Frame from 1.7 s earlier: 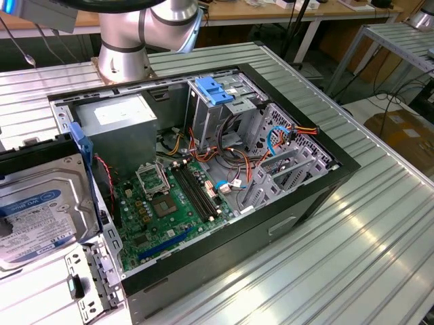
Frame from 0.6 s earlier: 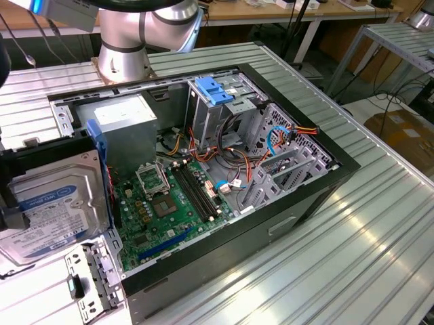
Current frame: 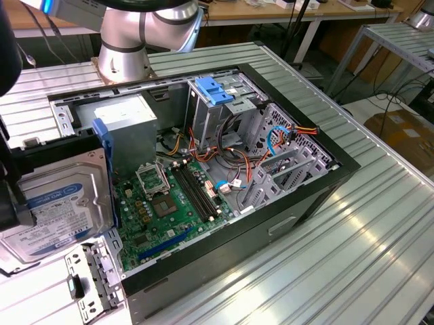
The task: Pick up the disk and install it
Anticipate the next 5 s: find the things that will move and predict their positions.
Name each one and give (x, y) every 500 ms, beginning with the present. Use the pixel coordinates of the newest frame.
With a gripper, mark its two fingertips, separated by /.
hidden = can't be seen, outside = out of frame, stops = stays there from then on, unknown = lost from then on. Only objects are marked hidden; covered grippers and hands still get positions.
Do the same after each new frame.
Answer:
hard disk in blue caddy: (41, 200) (45, 199) (48, 199) (50, 198) (52, 198) (55, 197) (58, 196) (60, 195) (62, 195) (64, 194) (66, 194)
gripper: (18, 201)/(27, 228) (22, 200)/(31, 226) (26, 198)/(35, 225) (28, 197)/(37, 224) (31, 197)/(40, 223) (35, 195)/(44, 222) (39, 194)/(48, 220) (41, 193)/(51, 219) (44, 193)/(53, 218) (47, 192)/(56, 217) (49, 191)/(59, 216)

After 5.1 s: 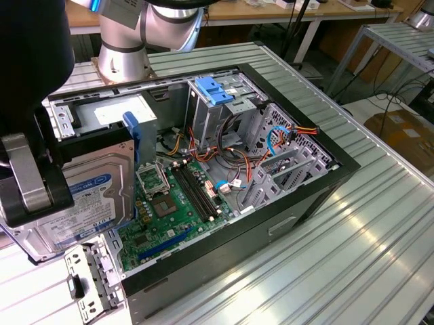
hard disk in blue caddy: (66, 194) (69, 193) (71, 192) (74, 191) (76, 191) (79, 190) (81, 189) (82, 189) (84, 188) stops
gripper: (49, 191)/(59, 216) (52, 190)/(61, 215) (54, 189)/(63, 214) (56, 189)/(66, 214) (57, 188)/(67, 213) (63, 187)/(73, 211) (65, 187)/(75, 211) (66, 186)/(76, 211) (68, 186)/(78, 210) stops

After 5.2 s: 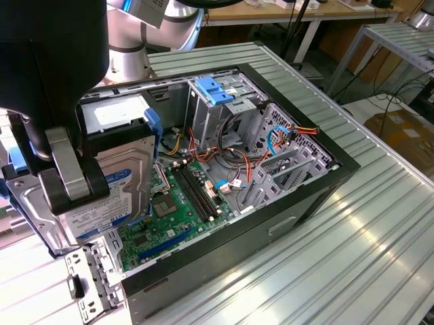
hard disk in blue caddy: (87, 188) (89, 187) (91, 186) (93, 186) (95, 185) (98, 184) (101, 183) (104, 183) (107, 182) (110, 181) (111, 181)
gripper: (71, 185)/(81, 209) (72, 185)/(83, 209) (74, 184)/(85, 208) (76, 184)/(87, 207) (80, 182)/(91, 206) (87, 180)/(97, 203) (89, 179)/(100, 202) (91, 178)/(102, 201) (93, 178)/(104, 201) (95, 177)/(106, 200) (97, 177)/(108, 199)

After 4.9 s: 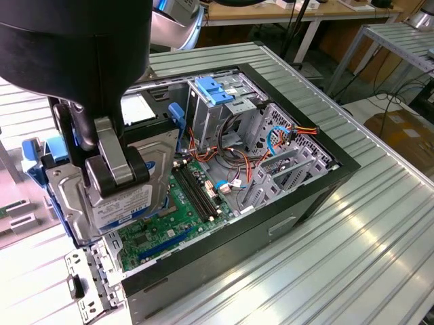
hard disk in blue caddy: (111, 181) (112, 180) (114, 180) (117, 179) (119, 178) (122, 177) (126, 176) (130, 175) (133, 174) (136, 173) (140, 172)
gripper: (96, 177)/(108, 200) (98, 176)/(109, 199) (99, 176)/(111, 198) (102, 175)/(113, 197) (104, 174)/(115, 197) (106, 174)/(118, 196) (109, 173)/(121, 195) (112, 171)/(124, 193) (115, 170)/(127, 192) (119, 169)/(131, 191) (121, 168)/(133, 190)

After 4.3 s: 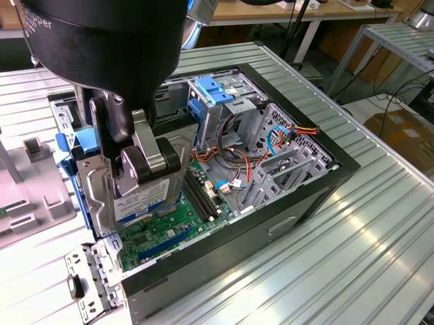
hard disk in blue caddy: (135, 173) (138, 172) (142, 171) (145, 170) (148, 169) (151, 168) (154, 167) (157, 166) (161, 165) (165, 164) (169, 163)
gripper: (117, 170)/(129, 191) (121, 169)/(132, 190) (124, 168)/(136, 189) (128, 166)/(140, 187) (131, 166)/(143, 186) (133, 165)/(145, 185) (135, 164)/(148, 185) (139, 163)/(151, 183) (142, 162)/(154, 182) (146, 161)/(158, 181) (150, 159)/(163, 179)

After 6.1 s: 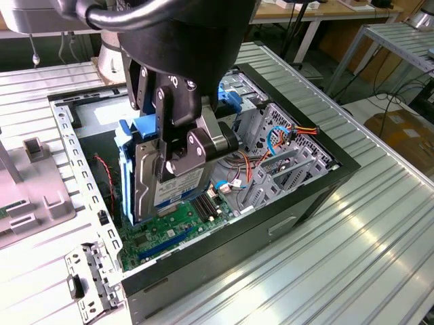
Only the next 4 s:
hard disk in blue caddy: (178, 160) (183, 159) (187, 157) (191, 156) (194, 155) (197, 154) (199, 154) (202, 153) (204, 152)
gripper: (159, 156)/(172, 176) (165, 155)/(177, 174) (170, 153)/(182, 172) (173, 152)/(186, 170) (177, 151)/(190, 169) (180, 150)/(193, 168) (183, 149)/(196, 167) (185, 148)/(198, 166) (188, 147)/(201, 165)

